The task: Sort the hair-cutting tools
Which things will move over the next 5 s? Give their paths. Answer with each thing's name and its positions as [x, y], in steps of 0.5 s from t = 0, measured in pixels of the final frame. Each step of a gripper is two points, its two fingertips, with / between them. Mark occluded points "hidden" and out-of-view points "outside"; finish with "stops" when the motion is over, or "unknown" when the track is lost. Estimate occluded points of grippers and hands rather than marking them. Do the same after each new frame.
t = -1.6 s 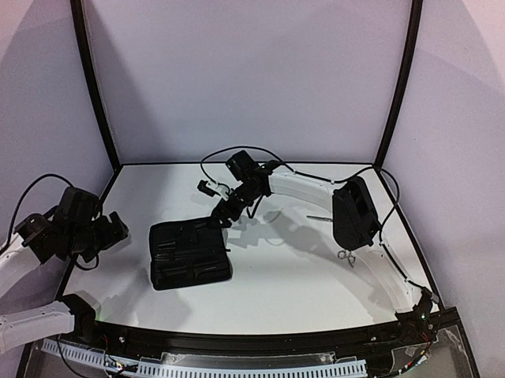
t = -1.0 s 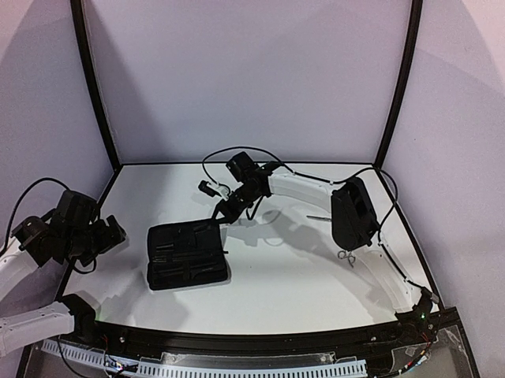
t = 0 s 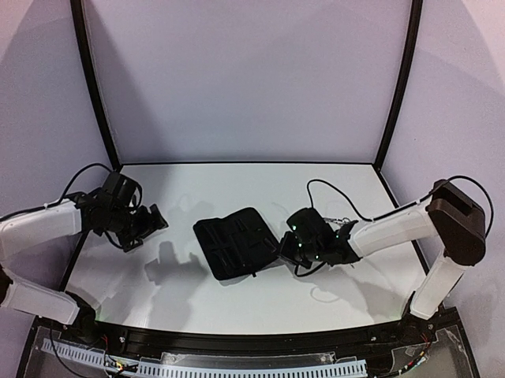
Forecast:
silver hair scissors: [348, 247] [348, 247] [348, 247] [348, 247] [348, 247] [348, 247] [348, 250] [349, 256] [310, 236] [255, 238] [255, 237]
left gripper: [167, 225]/[155, 205] [166, 221]/[153, 201] [165, 217]/[151, 197] [164, 215]/[150, 196] [166, 220]/[151, 200] [165, 221]/[151, 201] [164, 225]/[150, 206] [166, 222]/[150, 207] [190, 211]/[172, 229] [228, 201]/[216, 218] [232, 206]/[225, 216]
right gripper: [278, 251]/[281, 257] [301, 246]/[310, 253] [325, 241]/[340, 249] [341, 238]/[358, 246] [342, 239]/[352, 244] [344, 240]/[351, 244] [346, 245]/[350, 247] [348, 252]/[351, 253] [309, 238]/[312, 241] [257, 237]/[259, 240] [256, 236]/[258, 239]

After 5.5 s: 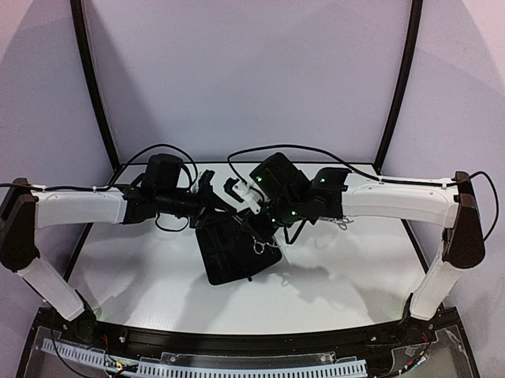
silver hair scissors: [254, 235] [255, 232] [254, 231] [249, 219] [245, 212] [243, 211] [248, 214] [264, 240] [275, 261] [277, 263] [274, 260]
left gripper: [236, 211]/[234, 214] [235, 205]/[234, 208] [234, 202]/[233, 206] [229, 191]/[228, 195] [224, 186]/[223, 190] [223, 185]/[222, 189] [224, 184]/[212, 196] [222, 192]/[201, 205] [228, 209]/[204, 220] [231, 216]/[206, 227] [222, 227]/[207, 239]
right gripper: [254, 234]/[257, 237] [264, 221]/[270, 227] [273, 231]/[275, 235] [261, 227]/[264, 232] [253, 220]/[255, 225] [248, 219]/[250, 223] [253, 221]/[255, 225] [272, 247]/[274, 251] [282, 266]/[283, 269] stops

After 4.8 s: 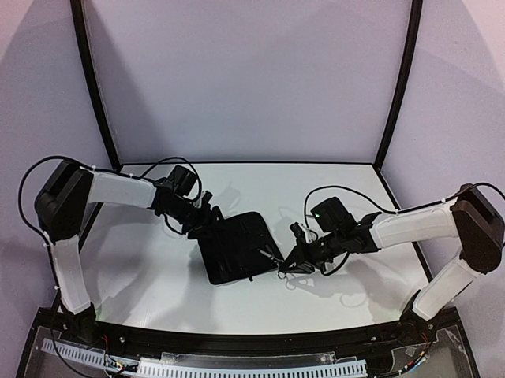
silver hair scissors: [275, 261] [273, 259] [273, 256] [272, 254] [272, 254] [272, 253] [271, 253] [270, 252] [266, 250] [262, 247] [261, 246]
left gripper: [225, 223]/[208, 234] [217, 236]/[203, 250] [224, 217]/[206, 226] [228, 203]/[207, 209] [226, 214]/[211, 218] [224, 220]/[214, 222] [221, 222]/[215, 223] [217, 224]/[214, 226] [214, 227]/[211, 229] stops
right gripper: [279, 268]/[282, 271] [278, 266]/[280, 269] [277, 262]/[280, 265] [277, 260]/[279, 263] [277, 259]/[279, 262] [276, 259]/[279, 262] [275, 259]/[278, 262] [274, 259]/[277, 262] [272, 256]/[274, 259] [269, 252]/[272, 255] [267, 251]/[270, 254]

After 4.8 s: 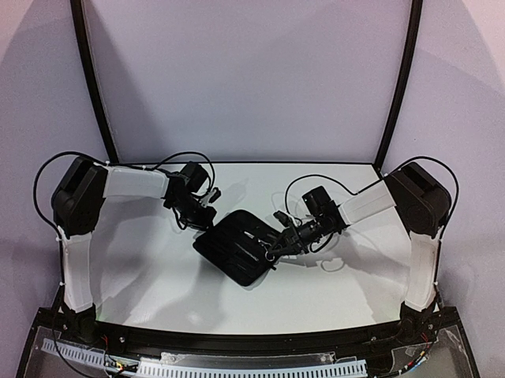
right gripper: [267, 251]/[270, 254] [267, 250]/[269, 253] [264, 247]/[267, 251] [262, 243]/[265, 246] [268, 236]/[274, 243] [270, 238]/[275, 244] [269, 242]/[274, 245] [269, 242]/[274, 245] [268, 243]/[273, 246] [266, 242]/[271, 245] [263, 241]/[268, 244]

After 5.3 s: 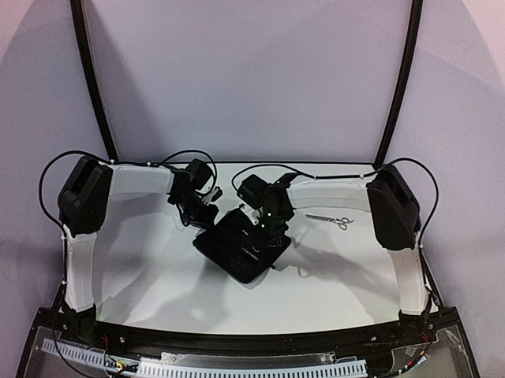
silver hair scissors: [256, 239] [256, 239] [256, 239] [254, 240] [248, 246] [242, 252] [243, 254] [247, 255] [250, 255] [251, 255] [235, 260]
left gripper: [214, 228]/[211, 229] [218, 216]/[213, 218] [207, 215]/[196, 219] [204, 230]/[184, 246] [220, 222]/[199, 234] [237, 213]/[214, 222] [230, 225]/[211, 233] [217, 241]/[203, 250] [208, 252]/[197, 262] [212, 240]/[197, 249] [211, 231]/[196, 238]
right gripper: [263, 240]/[267, 243] [250, 222]/[258, 228] [269, 227]/[279, 231] [264, 240]/[276, 244] [252, 262]/[266, 264] [239, 285]/[255, 283] [244, 269]/[259, 269] [253, 244]/[266, 246] [261, 225]/[274, 229] [274, 237]/[284, 238] [267, 257]/[275, 260]

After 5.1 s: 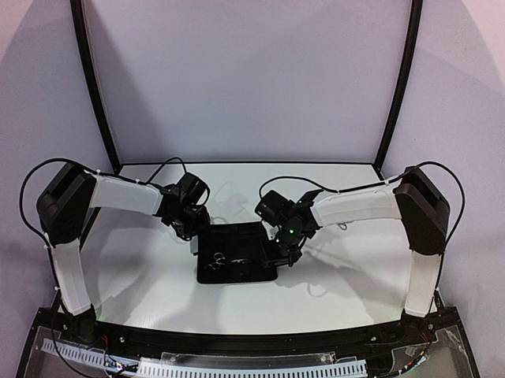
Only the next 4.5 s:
silver thinning shears: [331, 220] [331, 220] [331, 220] [331, 220] [331, 220] [331, 220] [331, 220] [330, 226] [331, 232] [327, 230]
left gripper: [210, 229]/[196, 235] [197, 211]/[185, 205] [184, 193]/[174, 175] [170, 201]/[161, 179] [156, 210]/[148, 185] [156, 212]/[146, 186] [154, 212]/[145, 187] [149, 211]/[138, 189] [145, 209]/[131, 190] [153, 205]/[137, 189]
right gripper: [264, 264]/[271, 267] [289, 242]/[299, 244] [314, 220]/[326, 221] [322, 221]/[333, 220] [329, 225]/[337, 221] [329, 225]/[336, 221] [329, 224]/[334, 221] [328, 228]/[331, 226] [328, 232]/[331, 231] [325, 230]/[328, 230]

